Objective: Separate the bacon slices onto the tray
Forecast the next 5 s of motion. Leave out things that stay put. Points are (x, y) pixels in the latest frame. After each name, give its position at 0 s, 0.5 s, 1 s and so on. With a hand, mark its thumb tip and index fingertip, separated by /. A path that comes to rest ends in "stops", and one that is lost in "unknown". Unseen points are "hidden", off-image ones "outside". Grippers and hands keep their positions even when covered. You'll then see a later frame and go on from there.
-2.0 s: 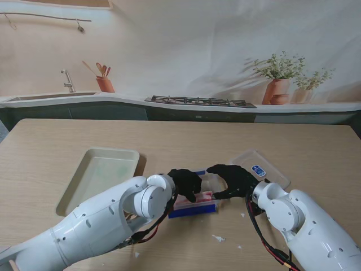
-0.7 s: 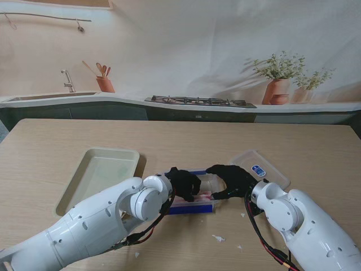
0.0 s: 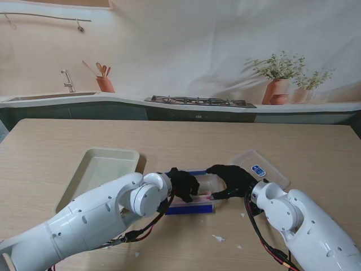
pink bacon slice: (187, 199) (187, 198) (187, 196) (184, 188) (173, 179) (130, 175) (107, 184) (99, 196) (94, 207) (92, 210) (92, 211)
left black-gloved robot hand: (191, 202)/(195, 194) (189, 202)/(195, 195) (188, 198)/(195, 190) (184, 188)/(191, 181) (171, 178)/(179, 172) (129, 174)/(136, 167) (106, 183)/(113, 176) (98, 195)/(105, 188) (92, 205)/(99, 199) (92, 208)/(98, 201) (94, 208)/(103, 195)

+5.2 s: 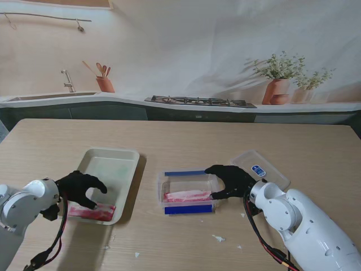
left black-gloved robot hand: (95, 207)/(105, 191) (105, 193)/(115, 176) (154, 178)/(159, 163) (183, 179)/(183, 168) (199, 187)/(197, 179) (200, 191)/(198, 183) (200, 194)/(198, 186) (199, 197)/(197, 189) (195, 197)/(196, 188) stops

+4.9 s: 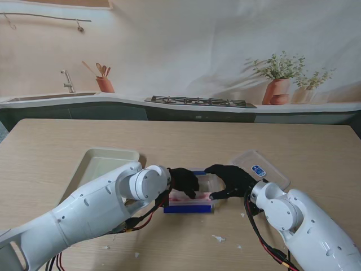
pink bacon slice: (187, 197) (187, 198) (187, 198) (187, 197) (187, 198) (187, 199) (186, 198) (186, 191) (186, 181) (158, 167) (119, 168)
left black-gloved robot hand: (193, 198)/(197, 190) (195, 198)/(198, 189) (197, 197)/(198, 190) (198, 197)/(198, 189) (195, 199)/(197, 191) (191, 201)/(196, 193) (189, 200)/(194, 191) (188, 193)/(194, 184) (186, 182)/(194, 173) (159, 166)/(167, 158) (122, 167)/(129, 160)

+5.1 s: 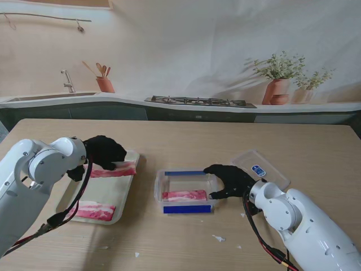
pink bacon slice: (112, 169) (98, 183) (94, 190) (98, 189) (100, 191) (100, 191) (100, 191) (100, 191) hidden (100, 191) (100, 191)
left black-gloved robot hand: (115, 168)/(122, 161) (100, 182)/(109, 175) (96, 189)/(107, 182) (99, 188)/(109, 180) (105, 185)/(116, 170) (129, 172)/(138, 153) (170, 177)/(171, 169) (185, 191)/(186, 183) (190, 196)/(191, 186) (194, 198)/(195, 186) (194, 197)/(195, 185)

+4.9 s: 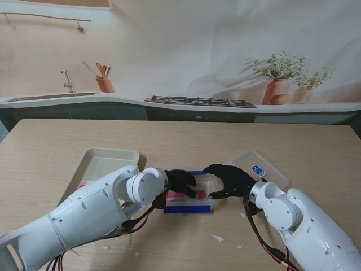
left black-gloved robot hand: (195, 197)/(195, 185) (193, 199)/(194, 187) (192, 198)/(194, 187) (192, 198)/(195, 187) (197, 197)/(196, 184) (198, 198)/(197, 186) (197, 199)/(196, 189) (194, 200)/(195, 190) (193, 200)/(196, 192) (190, 201)/(195, 194) (188, 201)/(194, 194)

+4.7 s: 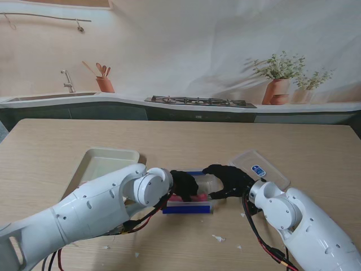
pink bacon slice: (185, 198) (184, 198) (180, 190) (171, 177) (139, 166) (120, 171) (100, 176) (102, 176) stops
left black-gloved robot hand: (189, 201)/(195, 194) (187, 201)/(193, 194) (181, 193)/(188, 184) (171, 178)/(180, 170) (141, 167)/(150, 159) (121, 172)/(130, 164) (102, 178)/(111, 169) (103, 177)/(113, 167) (105, 175)/(117, 161) (113, 171)/(124, 148) (129, 166)/(135, 137)

